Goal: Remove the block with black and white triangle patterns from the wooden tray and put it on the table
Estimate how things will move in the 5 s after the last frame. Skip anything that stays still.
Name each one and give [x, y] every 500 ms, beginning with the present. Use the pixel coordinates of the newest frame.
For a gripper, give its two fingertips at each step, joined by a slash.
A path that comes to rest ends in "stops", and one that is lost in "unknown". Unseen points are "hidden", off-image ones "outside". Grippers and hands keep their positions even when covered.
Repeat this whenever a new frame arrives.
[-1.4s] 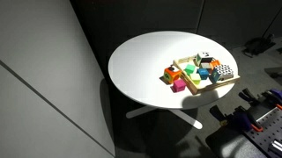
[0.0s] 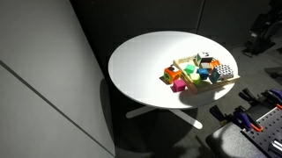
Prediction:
black robot gripper: [248, 47]/[257, 49] [240, 46]/[253, 48] [232, 46]/[248, 47] [229, 46]/[246, 47] [228, 51]/[245, 51] [222, 56]/[239, 53] [218, 61]/[235, 58] [214, 67]/[233, 64] [211, 73]/[229, 69] [211, 74]/[227, 71] [214, 71]/[224, 69]

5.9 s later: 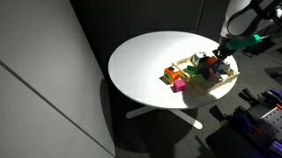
black and white triangle-patterned block: [220, 67] [222, 60] [228, 57] [232, 55] [234, 54] [231, 55] [228, 57] [224, 57] stops
black robot gripper: [216, 61]/[221, 61] [220, 54]/[225, 54] [227, 51]/[231, 50] [230, 50]/[234, 50] [233, 49]/[237, 49] [229, 49]/[234, 49] [223, 48]/[236, 50] [221, 47]/[238, 48] [219, 48]/[236, 47] [221, 50]/[238, 48] [226, 51]/[244, 49]

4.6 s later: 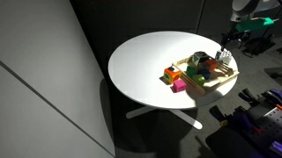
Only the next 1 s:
black robot gripper: [222, 51]/[239, 48] [227, 50]/[245, 50] [230, 46]/[248, 46]

